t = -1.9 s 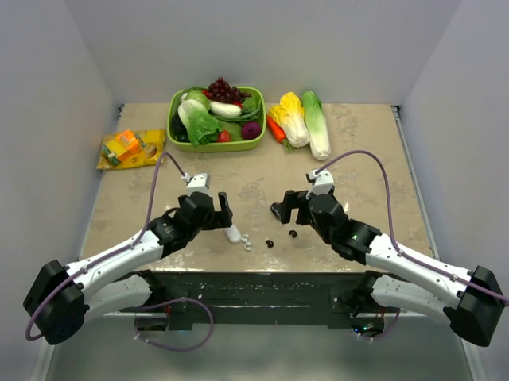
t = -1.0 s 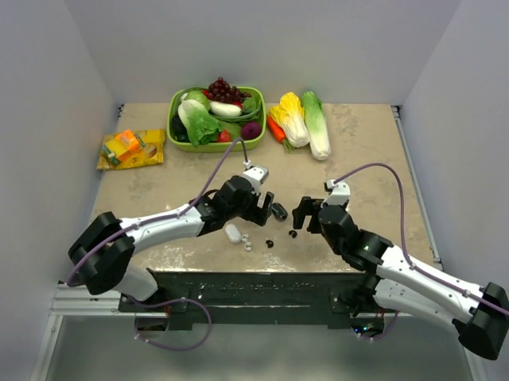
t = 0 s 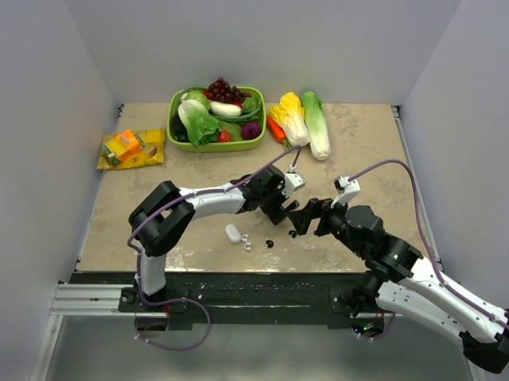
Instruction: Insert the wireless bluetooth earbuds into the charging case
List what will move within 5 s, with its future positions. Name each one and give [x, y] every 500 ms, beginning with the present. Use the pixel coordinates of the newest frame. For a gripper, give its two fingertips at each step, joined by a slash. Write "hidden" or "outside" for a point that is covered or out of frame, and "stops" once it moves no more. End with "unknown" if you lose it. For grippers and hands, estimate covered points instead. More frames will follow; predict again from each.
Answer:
black charging case: [278, 211] [278, 211] [278, 211] [278, 211] [278, 211] [280, 211] [265, 213] [250, 215] [251, 218] [251, 221] [250, 223]
robot's left gripper: [270, 197]/[284, 217] [269, 200]/[284, 219] [268, 199]/[286, 217] [269, 201]/[286, 217] [269, 200]/[286, 218] [270, 204]/[283, 218] [255, 194]/[271, 208] [247, 206]/[259, 225] [248, 209]/[260, 230] stops
robot's right gripper: [289, 213]/[313, 208] [289, 214]/[313, 208] [290, 214]/[314, 208] [290, 213]/[314, 208] [290, 214]/[314, 208] [291, 215]/[315, 209] [297, 197]/[323, 195] [275, 204]/[300, 195] [252, 219]/[273, 206] stops

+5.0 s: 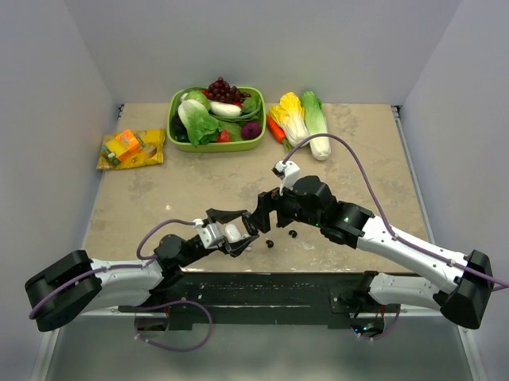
black charging case: [250, 223] [250, 223] [249, 223] [249, 222] [248, 220] [248, 220] [249, 220] [249, 221] [252, 221] [258, 213] [265, 204]
robot's left gripper: [248, 212]/[259, 234] [248, 211]/[259, 233] [247, 212]/[259, 234] [245, 212]/[257, 234] [243, 210]/[255, 232] [243, 211]/[256, 233] [243, 210]/[256, 232] [244, 211]/[256, 233] [246, 210]/[258, 232] [251, 204]/[264, 224] [248, 204]/[266, 228]
robot's right gripper: [250, 218]/[271, 206] [246, 222]/[266, 208] [248, 222]/[268, 209] [252, 218]/[273, 206] [256, 214]/[278, 202] [249, 216]/[264, 207] [251, 214]/[259, 209] [252, 214]/[255, 211] [258, 213]/[259, 213] [264, 204]/[264, 204] [267, 197]/[267, 197]

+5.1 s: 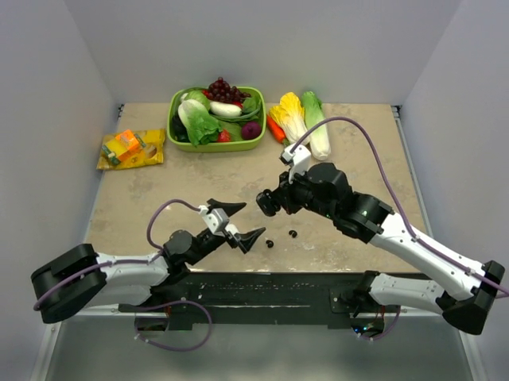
black charging case: [267, 202] [273, 203] hidden hidden hidden hidden hidden [256, 214] [241, 219] stops
robot's left gripper: [247, 204]/[265, 227] [257, 204]/[271, 230] [263, 204]/[271, 231] [268, 204]/[274, 231] [273, 205]/[277, 227] [275, 214]/[277, 224] [276, 213]/[277, 222] [265, 215]/[267, 223] [247, 221]/[250, 228] stops
robot's right gripper: [272, 193]/[272, 193] [278, 192]/[278, 191] [278, 200]/[278, 200] [276, 201]/[276, 201] [273, 203]/[273, 203] [271, 204]/[271, 204] [267, 207]/[273, 200] [288, 192]/[308, 181] [283, 229]/[298, 224] [294, 225]/[308, 225] [292, 226]/[302, 225]

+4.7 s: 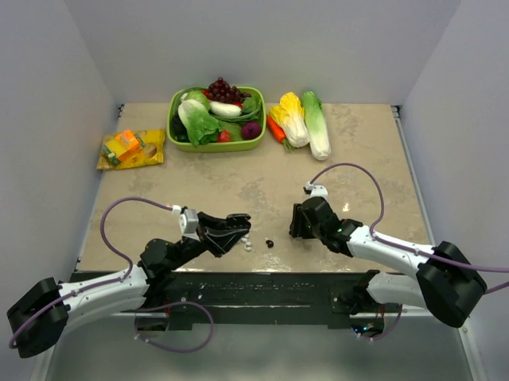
black earbud: [293, 233] [293, 233] [292, 233] [291, 233] [290, 234] hidden hidden hidden [284, 231] stops
robot's right gripper: [291, 227]/[303, 226] [292, 227]/[302, 227] [291, 229]/[301, 229] [290, 231]/[297, 230] [290, 231]/[293, 231] [283, 223]/[285, 224] [283, 227]/[286, 229] [282, 229]/[293, 233] [284, 218]/[297, 217] [286, 225]/[298, 223] [284, 225]/[296, 223]

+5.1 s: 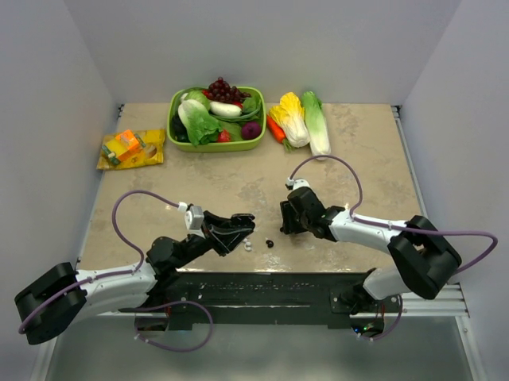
black earbud: [283, 229] [283, 230] [282, 231] [279, 233] [278, 233] [278, 233] [278, 233] [278, 233] [277, 233] [272, 234] [271, 234]
robot's right gripper: [284, 225]/[296, 223] [280, 227]/[292, 223] [280, 227]/[285, 226] [281, 228]/[281, 228] [278, 232]/[284, 230] [279, 232]/[287, 229] [291, 228]/[294, 228] [290, 237]/[290, 237] [283, 234]/[283, 234] [276, 238]/[276, 238] [277, 238]/[282, 237]

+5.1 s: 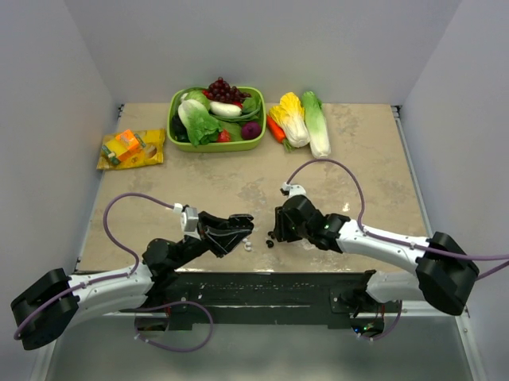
robot's right gripper: [274, 233]/[283, 231] [273, 228]/[286, 225] [270, 229]/[284, 225] [270, 230]/[283, 227] [268, 232]/[279, 229] [266, 234]/[274, 231] [268, 231]/[283, 227] [273, 231]/[286, 227] [271, 232]/[283, 229] [267, 234]/[276, 231] [269, 233]/[269, 233]

